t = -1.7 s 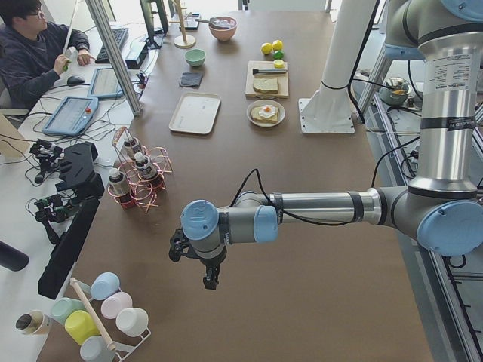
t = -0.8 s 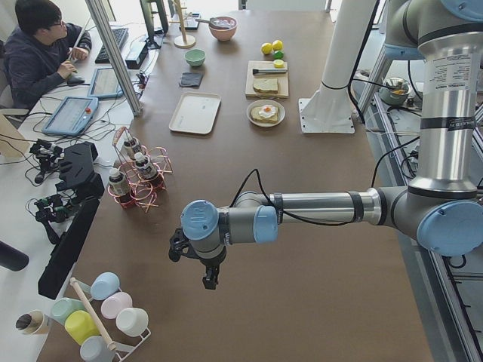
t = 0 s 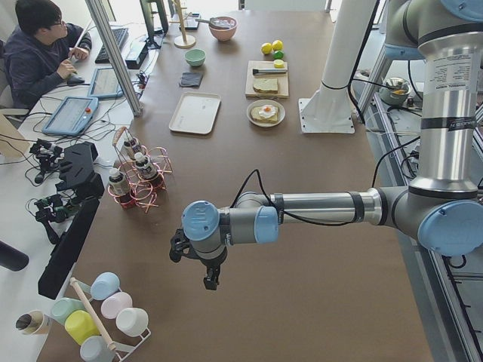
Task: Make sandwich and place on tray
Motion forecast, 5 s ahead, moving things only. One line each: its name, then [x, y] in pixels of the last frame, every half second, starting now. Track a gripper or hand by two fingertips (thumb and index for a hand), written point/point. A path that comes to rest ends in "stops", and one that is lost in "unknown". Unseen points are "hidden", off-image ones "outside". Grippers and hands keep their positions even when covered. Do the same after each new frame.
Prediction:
green-handled reacher stick: [81, 36] [81, 36] [82, 36] [82, 36] [82, 36] [82, 36] [82, 36] [77, 33] [69, 28] [61, 24] [61, 24]
hand on the left: [70, 60]/[77, 70] [71, 60]/[78, 71] [71, 60]/[78, 71] [71, 61]/[78, 71] [71, 61]/[78, 71] [71, 61]/[78, 71] [72, 61]/[78, 70] [72, 58]/[78, 65] [72, 54]/[78, 59] [72, 49]/[78, 52] [72, 48]/[80, 53]
hand on the right: [72, 52]/[80, 56] [72, 52]/[80, 56] [72, 52]/[80, 56] [73, 52]/[80, 56] [73, 52]/[80, 56] [73, 52]/[80, 56] [72, 52]/[79, 55] [78, 49]/[85, 50] [88, 44]/[95, 42] [99, 39]/[105, 35] [99, 38]/[105, 35]
robot's left gripper: [216, 283]/[222, 254] [216, 282]/[222, 254] [215, 281]/[221, 253] [212, 267]/[218, 240] [199, 257]/[209, 230] [188, 248]/[199, 222] [168, 215]/[181, 191] [157, 173]/[172, 154] [178, 143]/[188, 125] [198, 124]/[204, 107] [200, 121]/[206, 103]
robot's right gripper: [243, 10]/[244, 2] [244, 10]/[245, 2] [244, 10]/[245, 2] [244, 10]/[245, 2] [244, 10]/[245, 2] [242, 9]/[243, 1] [234, 7]/outside [230, 19]/[227, 13] [234, 31]/[234, 27] [247, 52]/[248, 48] [262, 70]/[263, 65]

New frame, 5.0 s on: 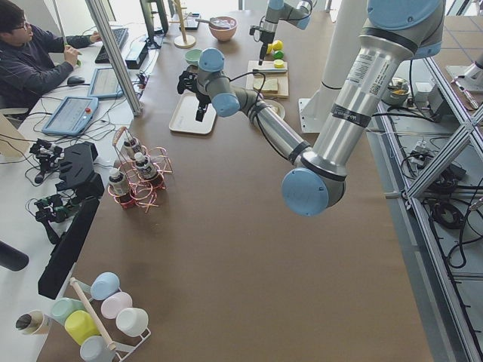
plain bread slice: [266, 85] [266, 85] [266, 85] [266, 85] [266, 85] [266, 84] [265, 83] [264, 82] [264, 88] [265, 97] [266, 103]
green-handled reacher stick: [60, 24] [75, 27] [87, 29] [90, 31] [95, 33] [101, 36] [103, 40] [105, 44] stops
hand on the left: [72, 48]/[80, 53] [73, 50]/[79, 57] [73, 52]/[78, 60] [74, 55]/[78, 62] [74, 57]/[78, 63] [75, 58]/[79, 63] [76, 58]/[80, 63] [77, 58]/[81, 63] [69, 62]/[74, 67] [60, 67]/[63, 73] [53, 73]/[56, 78]
hand on the right: [99, 38]/[105, 35] [99, 38]/[105, 35] [99, 39]/[105, 36] [97, 39]/[104, 39] [95, 39]/[102, 41] [92, 40]/[101, 40] [92, 41]/[101, 41] [93, 42]/[102, 41] [89, 43]/[98, 42] [84, 44]/[92, 42] [79, 46]/[87, 44]
robot's right gripper: [261, 69]/[262, 64] [269, 78]/[270, 74] [270, 81]/[270, 77] [272, 83]/[273, 79] [274, 84]/[274, 80] [273, 82]/[273, 82] [271, 77]/[271, 77] [269, 76]/[269, 76] [269, 83]/[269, 83] [272, 94]/[272, 94] [273, 98]/[273, 98]

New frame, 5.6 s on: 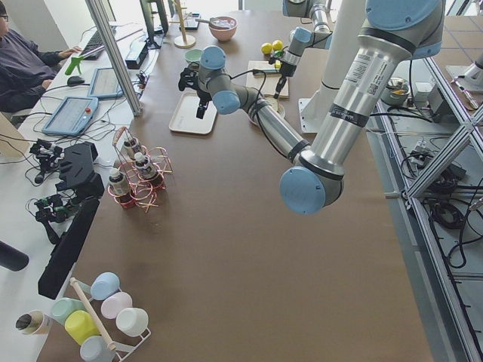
hand on the left: [50, 81]/[53, 83] [47, 68]/[52, 71] [44, 57]/[50, 62] [44, 57]/[49, 61] [42, 57]/[48, 60] [41, 57]/[46, 60] outside outside [49, 44]/[54, 48] [58, 52]/[63, 54] outside
hand on the right: [73, 53]/[82, 50] [65, 60]/[72, 57] [59, 64]/[65, 61] [65, 58]/[70, 54] [69, 54]/[73, 50] [69, 54]/[75, 50] [69, 54]/[75, 50] [69, 54]/[75, 50] [69, 54]/[75, 50] [73, 50]/[79, 45] [75, 48]/[81, 43]
robot's left gripper: [201, 118]/[207, 101] [201, 118]/[207, 101] [202, 118]/[209, 101] [212, 119]/[216, 102] [227, 121]/[229, 105] [237, 126]/[239, 110] [247, 129]/[248, 113] [257, 133]/[258, 118] [264, 132]/[265, 125] stops
robot's right gripper: [273, 100]/[274, 100] [272, 101]/[273, 98] [260, 92]/[262, 87] [231, 72]/[234, 64] [215, 45]/[215, 36] [217, 20]/[215, 13] [233, 6]/outside outside stops

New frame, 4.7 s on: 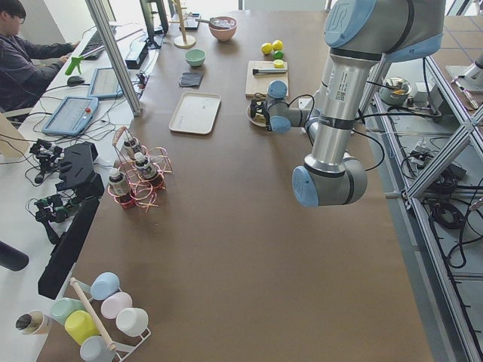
plain bread slice: [265, 109] [264, 109] [261, 107] [251, 103] [235, 100] [212, 99] [196, 99] [197, 101] stops
round white plate: [266, 113] [265, 113] [262, 111] [252, 106] [236, 103] [213, 102] [197, 102] [198, 105] stops
bread slice with fried egg: [265, 113] [264, 113] [261, 111] [251, 106] [235, 103] [212, 103] [196, 103] [197, 105] stops
hand on the right: [75, 48]/[81, 42] [75, 48]/[81, 43] [75, 48]/[81, 44] [76, 48]/[81, 43] [77, 47]/[83, 42] [77, 47]/[83, 43] [76, 48]/[82, 44] [71, 50]/[77, 49] [66, 52]/[72, 53] [62, 55]/[68, 57] [59, 58]/[65, 61]
robot's left gripper: [267, 131]/[268, 125] [266, 130]/[267, 125] [264, 128]/[264, 127] [252, 120]/[253, 120] [236, 114]/[236, 114] [209, 115]/[209, 115] [193, 115]/[193, 114] [195, 116]/[195, 116] [196, 118]/[197, 116] [192, 125]/[196, 114] [201, 127]/[205, 112]

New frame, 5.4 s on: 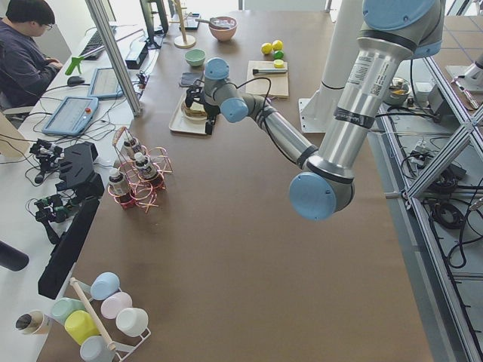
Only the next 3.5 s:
hand on the left: [56, 64]/[62, 67] [55, 67]/[60, 70] [55, 68]/[59, 71] [55, 68]/[60, 70] [58, 62]/[63, 65] [60, 61]/[65, 64] [63, 65]/[68, 68] [66, 68]/[71, 72]
hand on the right: [57, 61]/[62, 64] [57, 62]/[62, 65] [57, 63]/[63, 65] [57, 63]/[63, 65] [59, 58]/[65, 61] [65, 52]/[70, 55] [73, 47]/[81, 46] [82, 41]/[91, 37]
robot's left gripper: [209, 132]/[213, 116] [208, 175]/[217, 156] [208, 222]/[219, 200] [209, 242]/[220, 217] [227, 264]/[235, 237] [231, 269]/[238, 242] [232, 271]/[239, 243] [233, 272]/[240, 244]
robot's right gripper: outside [247, 1]/outside [247, 1]/outside [247, 1]/outside [247, 2]/outside [248, 6]/outside [249, 9]/[248, 2] [249, 9]/[248, 3]

